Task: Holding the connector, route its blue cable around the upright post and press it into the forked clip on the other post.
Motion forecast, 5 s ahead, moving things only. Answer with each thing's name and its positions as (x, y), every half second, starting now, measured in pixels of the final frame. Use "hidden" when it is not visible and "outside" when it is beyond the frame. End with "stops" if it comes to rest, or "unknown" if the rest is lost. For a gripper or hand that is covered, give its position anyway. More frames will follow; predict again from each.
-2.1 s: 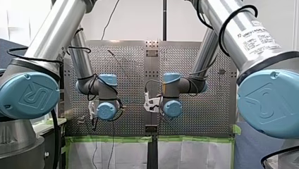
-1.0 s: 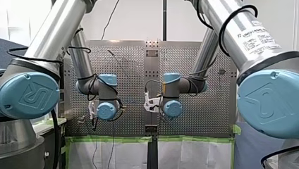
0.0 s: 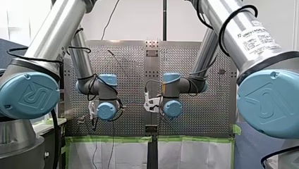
blue cable with connector: (112, 133) (112, 133) (112, 133) (112, 133) (112, 133) (112, 135) (109, 134) (105, 133) (102, 131) (100, 122) (99, 115)
robot's left gripper: (117, 103) (117, 103) (117, 103) (117, 103) (117, 103) (117, 103) (113, 111) (107, 120) (104, 118) (99, 105) (95, 94)
robot's right gripper: (160, 100) (160, 100) (160, 100) (160, 100) (160, 100) (160, 109) (160, 110) (160, 110) (156, 96) (160, 82) (162, 66)

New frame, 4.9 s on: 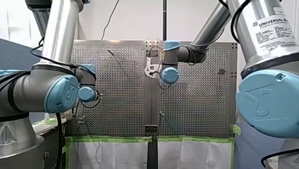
blue cable with connector: (99, 116) (99, 110) (99, 104) (99, 97) (99, 93) (100, 93) (101, 94) (103, 95) (104, 97) (105, 100) (106, 101)
robot's left gripper: (95, 96) (95, 87) (96, 73) (95, 56) (95, 45) (96, 42) (96, 44) (95, 45) (97, 51) (98, 54) (100, 59)
robot's right gripper: (162, 69) (161, 55) (159, 54) (156, 50) (153, 47) (148, 53) (147, 45) (147, 38) (148, 47) (151, 54) (156, 56)

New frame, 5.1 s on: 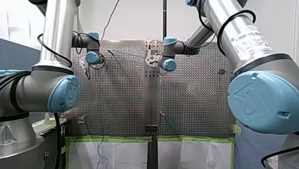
blue cable with connector: (107, 102) (108, 102) (110, 103) (113, 103) (115, 102) (117, 102) (119, 101) (120, 101) (122, 101) (122, 102) (123, 103)
robot's left gripper: (101, 60) (102, 60) (102, 61) (103, 61) (104, 65) (104, 65) stops
robot's right gripper: (157, 58) (156, 63) (157, 69) (163, 77) (169, 84) (177, 93) (185, 99) (189, 109) (191, 120) (191, 127) (188, 128)

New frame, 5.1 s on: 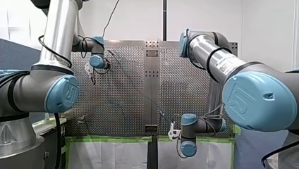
robot's right gripper: (187, 128) (187, 137) (188, 152) (192, 165) (189, 155) (188, 145) (190, 135) (194, 128) (196, 114) (196, 99) (191, 95)

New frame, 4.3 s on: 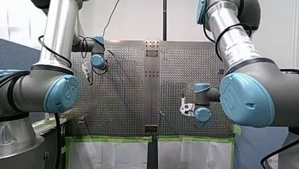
robot's left gripper: (103, 66) (103, 66) (103, 66) (103, 66) (103, 68) (100, 68) (94, 54) (95, 40) (98, 28) (99, 41) (98, 42)
robot's right gripper: (197, 106) (192, 93) (190, 103) (191, 108) (192, 108) (191, 108) (189, 109) (191, 111) stops

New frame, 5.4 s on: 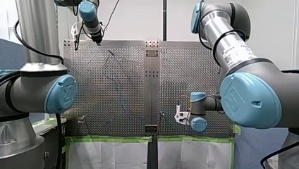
robot's left gripper: (98, 41) (98, 38) (106, 41) (113, 54) (118, 58) (113, 55) (112, 57) (114, 58) (114, 56) (114, 56) (113, 58)

